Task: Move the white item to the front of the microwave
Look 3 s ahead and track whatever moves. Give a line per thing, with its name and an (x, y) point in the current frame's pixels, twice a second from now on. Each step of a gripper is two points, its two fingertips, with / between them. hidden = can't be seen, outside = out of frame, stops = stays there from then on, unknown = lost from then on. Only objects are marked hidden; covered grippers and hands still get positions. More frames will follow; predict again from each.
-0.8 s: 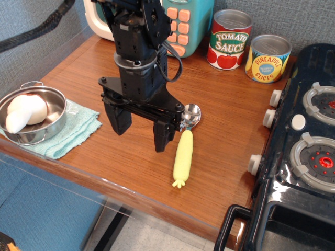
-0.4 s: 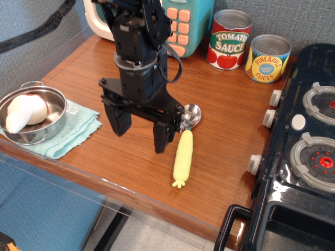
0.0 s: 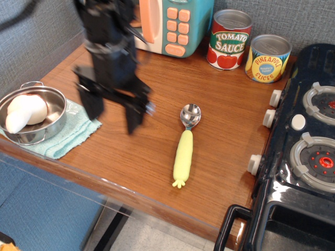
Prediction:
white toy mushroom: (27, 112) (27, 112) (27, 112) (26, 112) (34, 98) (56, 63) (70, 43)
black robot gripper: (93, 119)/(131, 133) (43, 100)/(79, 111) (9, 94)/(44, 102) (2, 106)/(38, 114) (15, 102)/(50, 110) (41, 67)/(68, 74) (57, 45)/(79, 53)

